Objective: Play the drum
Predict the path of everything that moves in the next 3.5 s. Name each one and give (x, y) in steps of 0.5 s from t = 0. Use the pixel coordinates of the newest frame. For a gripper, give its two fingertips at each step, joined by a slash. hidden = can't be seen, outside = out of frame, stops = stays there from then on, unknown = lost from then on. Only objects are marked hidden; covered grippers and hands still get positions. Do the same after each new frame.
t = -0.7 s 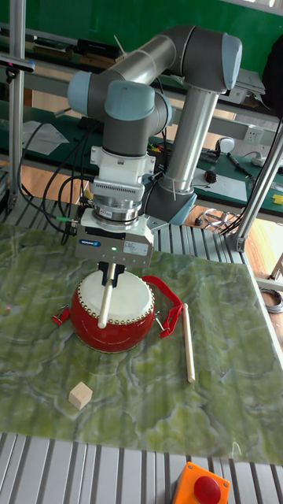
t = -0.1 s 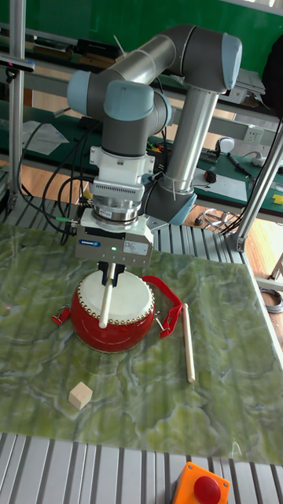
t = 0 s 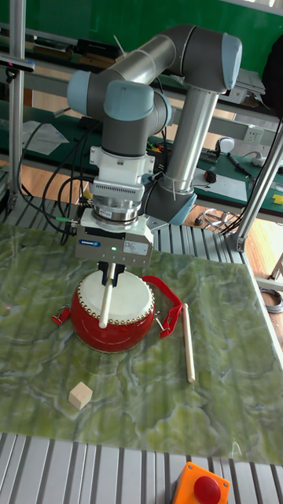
wooden drumstick: (108, 291) (110, 295) (112, 299) stops
gripper: (104, 285)/(115, 286) (100, 282)/(118, 284) (97, 279)/(121, 281) (95, 273)/(119, 275) (88, 267)/(112, 269) (84, 264)/(103, 266) (84, 261)/(97, 262) (85, 258)/(92, 259)

